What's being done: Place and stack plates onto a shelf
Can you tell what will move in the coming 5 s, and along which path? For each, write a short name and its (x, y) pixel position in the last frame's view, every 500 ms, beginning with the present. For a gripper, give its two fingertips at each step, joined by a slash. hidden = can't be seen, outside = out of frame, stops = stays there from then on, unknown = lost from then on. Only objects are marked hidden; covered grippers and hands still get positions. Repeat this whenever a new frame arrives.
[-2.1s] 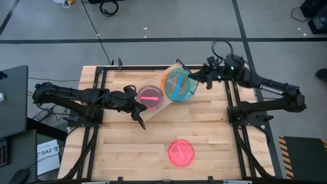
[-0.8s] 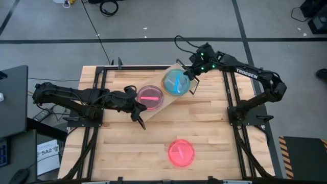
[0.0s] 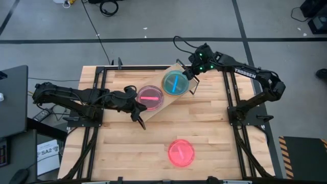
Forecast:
robot's right gripper: (182, 74)/(183, 73) (181, 73)/(184, 71) (183, 67)/(185, 65) (187, 76)/(188, 73) (187, 105)/(186, 99) (183, 135)/(182, 129) (186, 142)/(186, 136) (188, 139)/(188, 133) (187, 139)/(188, 134) (188, 143)/(189, 138) (186, 146)/(187, 141)

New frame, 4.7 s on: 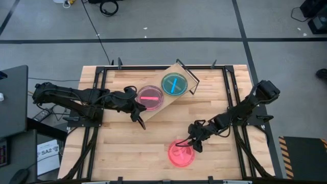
translucent pink plate: (181, 153) (181, 153) (183, 155) (181, 154) (178, 153) (175, 152) (172, 149) (169, 146) stops
robot's left gripper: (145, 107)/(146, 109) (145, 107)/(146, 109) (145, 107)/(146, 109) (145, 119)/(146, 121) (144, 143)/(145, 145) (152, 147)/(154, 148) (157, 143)/(158, 145) (157, 143)/(158, 144) (156, 144)/(158, 146) (156, 146)/(157, 147) (157, 143)/(158, 144)
robot's right gripper: (188, 143)/(188, 139) (186, 146)/(186, 142) (186, 144)/(187, 143) (187, 144)/(187, 144) (183, 142)/(183, 142) (180, 139)/(180, 139) (177, 137)/(177, 137) stops

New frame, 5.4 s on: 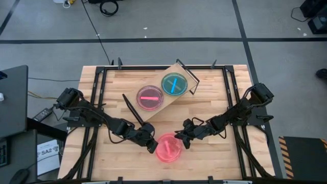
translucent pink plate: (169, 148) (168, 148) (168, 148) (168, 148) (168, 150) (165, 156) (161, 157) (157, 134) (153, 112) (150, 94) (150, 95)
robot's left gripper: (157, 143)/(158, 144) (157, 143)/(157, 143) (157, 143)/(157, 143) (157, 143)/(157, 143) (157, 143)/(157, 143) (155, 149)/(155, 149) (152, 151)/(152, 151) (152, 129)/(152, 129) (142, 100)/(142, 100) (138, 91)/(138, 91) (138, 93)/(139, 93)
robot's right gripper: (174, 136)/(174, 136) (174, 136)/(174, 136) (174, 137)/(175, 135) (174, 138)/(175, 135) (174, 139)/(175, 136) (176, 142)/(176, 138) (183, 133)/(183, 129) (184, 127)/(183, 123) stops

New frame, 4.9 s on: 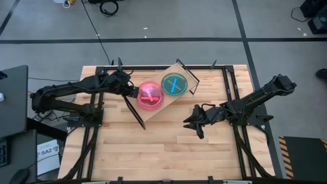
robot's left gripper: (138, 93)/(138, 93) (138, 93)/(140, 93) (136, 92)/(139, 92) (133, 97)/(134, 99) (138, 93)/(138, 94) (127, 94)/(127, 95) (122, 99)/(122, 99) (123, 104)/(123, 104) (126, 105)/(126, 106) stops
robot's right gripper: (183, 126)/(183, 122) (183, 126)/(183, 122) (183, 126)/(183, 122) (183, 126)/(183, 122) (181, 123)/(181, 121) (193, 114)/(193, 114) (200, 110)/(200, 110) (204, 107)/(204, 107) (207, 107)/(207, 106) (206, 107)/(206, 106) (203, 104)/(203, 104)

